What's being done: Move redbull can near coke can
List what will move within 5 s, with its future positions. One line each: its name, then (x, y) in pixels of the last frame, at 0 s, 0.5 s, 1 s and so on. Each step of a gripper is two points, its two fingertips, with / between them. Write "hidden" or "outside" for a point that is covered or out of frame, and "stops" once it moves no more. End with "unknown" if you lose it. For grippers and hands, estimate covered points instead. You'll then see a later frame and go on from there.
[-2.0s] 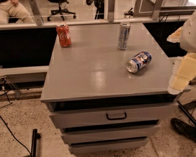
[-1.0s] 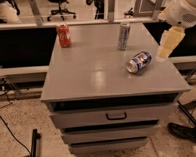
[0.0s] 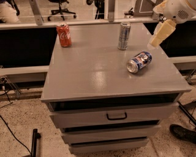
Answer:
silver Red Bull can: (124, 36) (124, 36) (124, 36) (124, 36) (124, 36) (124, 36) (123, 36) (122, 36) (120, 36) (112, 34) (104, 31)
robot gripper: (150, 47)/(154, 10) (142, 43)/(149, 11) (134, 39)/(144, 12) (126, 37)/(139, 14) (120, 39)/(135, 17) (120, 35)/(127, 22) (119, 33)/(124, 24) (118, 32)/(123, 24) (118, 32)/(122, 24) (110, 29)/(114, 22) (102, 27)/(106, 20)

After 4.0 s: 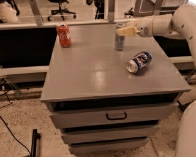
silver Red Bull can: (120, 36) (112, 34) (104, 31) (96, 32) (90, 34) (85, 33) (82, 32) (81, 33) (80, 35) (78, 36) (77, 36)
robot gripper: (118, 32)/(122, 24) (110, 29)/(114, 22) (102, 27)/(106, 20) (94, 27)/(98, 20) (87, 29)/(92, 22) (82, 27)/(87, 21) (79, 27)/(84, 20) (78, 28)/(83, 21) (77, 30)/(81, 23) (75, 31)/(79, 24) (75, 34)/(82, 21)

